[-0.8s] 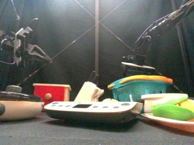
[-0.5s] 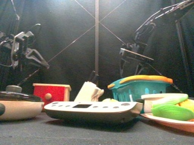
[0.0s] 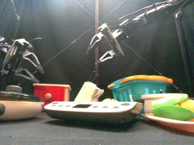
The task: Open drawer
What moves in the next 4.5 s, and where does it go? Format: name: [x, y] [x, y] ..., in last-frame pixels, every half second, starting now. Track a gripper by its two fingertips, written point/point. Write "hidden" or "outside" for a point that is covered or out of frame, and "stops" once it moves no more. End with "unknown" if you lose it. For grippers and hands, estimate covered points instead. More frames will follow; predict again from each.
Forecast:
red wooden drawer with knob: [52, 98] [52, 98] [52, 98] [53, 98] [53, 98] [53, 98] [52, 98] [50, 98] [48, 98] [47, 99]
left gripper: [43, 73]/[39, 82] [50, 84]/[44, 93] [56, 91]/[47, 99] [57, 92]/[48, 100] [56, 93]/[48, 100] [54, 95]/[47, 101] [52, 96]/[45, 101] [50, 96]/[41, 99] [49, 95]/[37, 99] [51, 93]/[34, 99]
right gripper: [87, 54]/[96, 64] [75, 69]/[93, 77] [70, 74]/[91, 80] [64, 78]/[86, 83] [61, 83]/[82, 87] stops

